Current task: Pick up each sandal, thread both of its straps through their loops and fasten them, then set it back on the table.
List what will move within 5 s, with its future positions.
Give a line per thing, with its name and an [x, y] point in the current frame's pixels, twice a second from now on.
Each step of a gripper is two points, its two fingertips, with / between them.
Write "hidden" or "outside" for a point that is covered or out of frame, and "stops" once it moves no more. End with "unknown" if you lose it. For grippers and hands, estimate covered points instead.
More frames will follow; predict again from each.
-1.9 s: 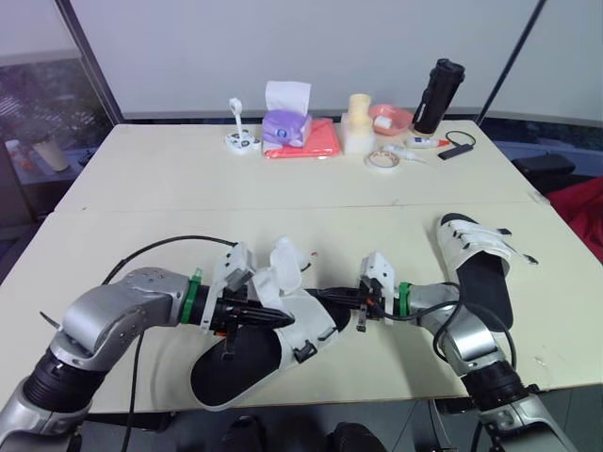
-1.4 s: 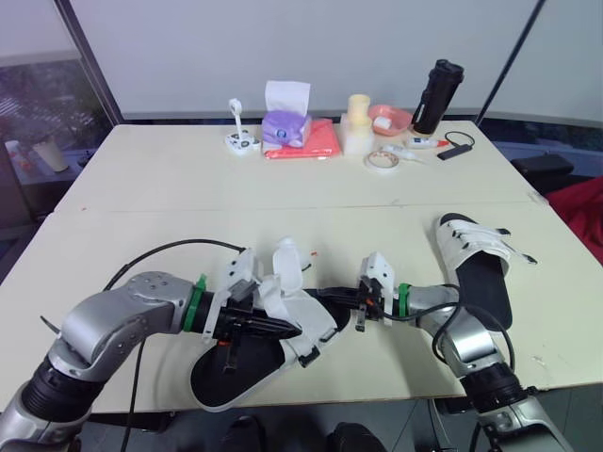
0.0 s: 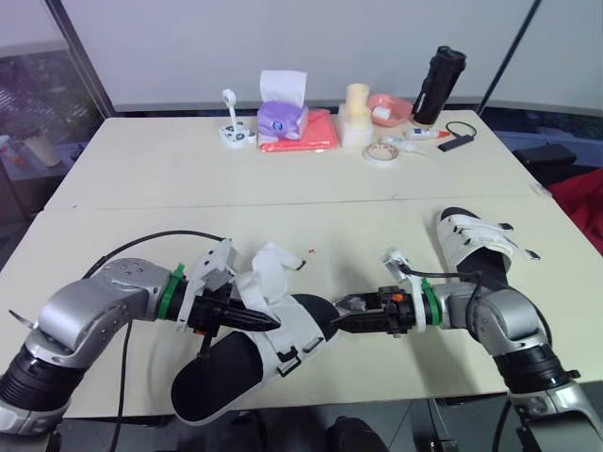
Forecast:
black sandal with white straps: [256, 347] [255, 347] [254, 347] [247, 348] [264, 327] [279, 317] [292, 311] [304, 305] stops
left gripper: [281, 325]/[278, 327] [280, 322]/[278, 324] [280, 320]/[277, 322] [280, 315]/[277, 317] [283, 295]/[280, 297] [291, 284]/[288, 286] [300, 277]/[297, 279] [309, 270]/[306, 272] [321, 278]/[318, 280] [334, 286]/[331, 288] [331, 296]/[328, 298]
right gripper: [331, 323]/[334, 304] [322, 332]/[325, 311] [313, 340]/[315, 317] [300, 323]/[305, 317] [315, 300]/[321, 302] [333, 297]/[339, 293] [350, 299]/[357, 287] [367, 300]/[374, 281] [367, 291]/[373, 283] [367, 281]/[371, 285] [363, 286]/[367, 292]

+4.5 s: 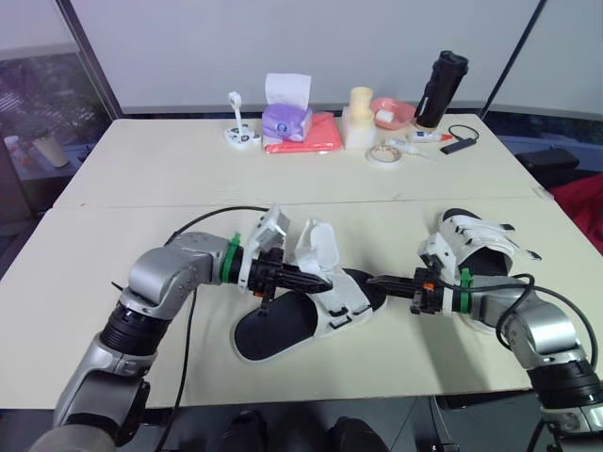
left gripper: [334, 286]/[331, 288] [331, 296]/[328, 298] [339, 299]/[336, 301] [338, 293]/[335, 294] [335, 295]/[332, 297] [335, 304]/[332, 305] [338, 310]/[335, 311] [337, 303]/[334, 304] [336, 297]/[333, 298] [341, 299]/[338, 300] [341, 305]/[338, 306]
right gripper: [367, 281]/[371, 285] [363, 286]/[367, 292] [361, 286]/[366, 294] [360, 286]/[365, 293] stops

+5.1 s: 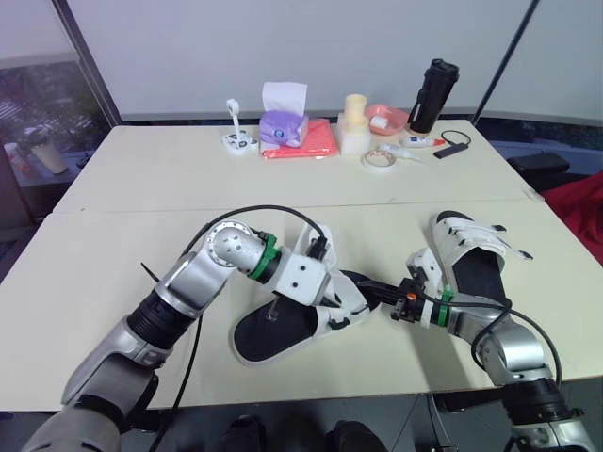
black sandal with white straps: [307, 308] [307, 312] [307, 315] [307, 319] stops
left gripper: [340, 306]/[337, 307] [343, 323]/[340, 323] [348, 322]/[345, 322] [353, 321]/[347, 317] [357, 318]/[336, 292] [359, 318]/[335, 282] [361, 319]/[336, 276] [356, 308]/[340, 288] [351, 307]/[347, 307] [337, 302]/[325, 284] [326, 305]/[307, 274]

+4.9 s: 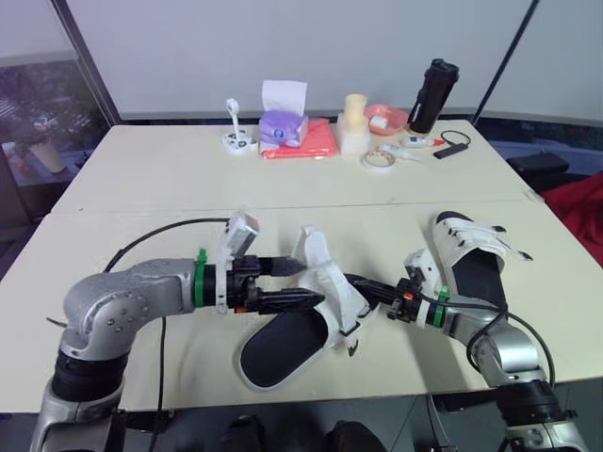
black sandal with white straps: [306, 320] [307, 320] [314, 305] [312, 291] [309, 291] [310, 291] [312, 291] [311, 292] [309, 294] [307, 294] [306, 281]
left gripper: [326, 298]/[307, 266] [324, 334]/[309, 305] [325, 306]/[311, 294] [315, 282]/[303, 275] [290, 287]/[275, 266] [307, 349]/[295, 316] [319, 353]/[309, 326] [323, 343]/[317, 340] [307, 366]/[302, 362] [297, 346]/[292, 342] [309, 280]/[303, 277]
right gripper: [351, 280]/[355, 286] [353, 281]/[357, 288] [366, 297]/[370, 303] [366, 313]/[369, 318] [365, 308]/[368, 314] [359, 297]/[364, 301] [361, 294]/[365, 300] [360, 297]/[364, 302] [357, 297]/[362, 303] [355, 296]/[359, 302] [352, 295]/[357, 299]

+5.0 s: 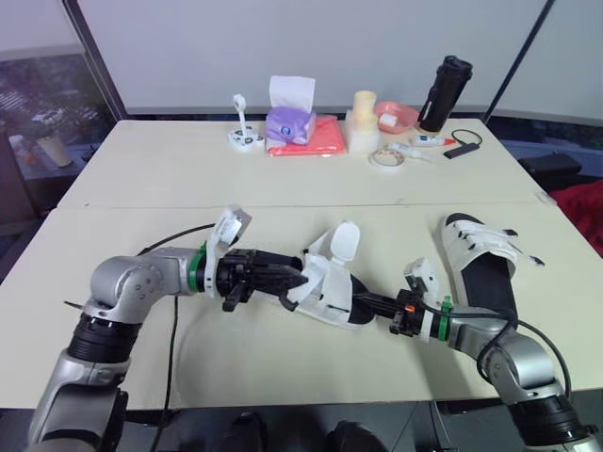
left gripper: [309, 280]/[303, 277] [331, 257]/[326, 259] [317, 199]/[304, 195] [321, 225]/[312, 225] [322, 229]/[318, 231] [322, 197]/[318, 200] [323, 237]/[319, 234] [326, 235]/[321, 237] [325, 239]/[321, 241] [325, 240]/[321, 240] [289, 250]/[282, 254]

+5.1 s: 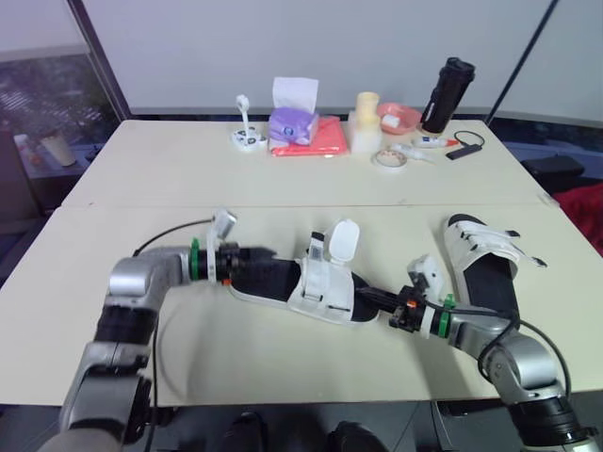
left gripper: [277, 253]/[269, 259] [310, 290]/[300, 273] [330, 305]/[301, 274] [320, 306]/[303, 279] [322, 284]/[312, 265] [335, 241]/[327, 238] [350, 228]/[342, 230] [358, 232]/[348, 235] [342, 217]/[329, 230] [335, 210]/[319, 228] [338, 212]/[320, 229]
right gripper: [355, 289]/[360, 295] [359, 283]/[365, 290] [364, 286]/[370, 294] [369, 285]/[375, 292] [367, 289]/[372, 296] [363, 294]/[367, 302] [360, 296]/[364, 304] [359, 293]/[363, 301] stops

